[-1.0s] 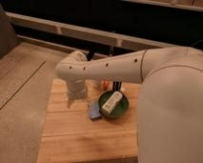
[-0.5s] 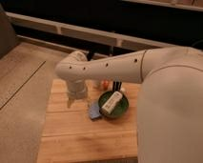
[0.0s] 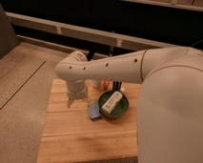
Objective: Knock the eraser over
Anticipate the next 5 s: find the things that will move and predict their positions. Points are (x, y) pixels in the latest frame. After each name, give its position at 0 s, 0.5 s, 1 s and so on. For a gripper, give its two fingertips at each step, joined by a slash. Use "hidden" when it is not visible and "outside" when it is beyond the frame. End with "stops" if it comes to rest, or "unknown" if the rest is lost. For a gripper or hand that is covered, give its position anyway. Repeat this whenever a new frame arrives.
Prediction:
robot's right gripper: (71, 107)/(91, 105) (71, 107)/(91, 105) (77, 107)/(85, 106) (83, 100)/(84, 100) (93, 86)/(94, 85) (94, 89)/(95, 88) (107, 88)/(109, 87) (111, 84)/(113, 84) (113, 85)/(114, 84) (124, 83)/(125, 83) (127, 83)/(128, 83)

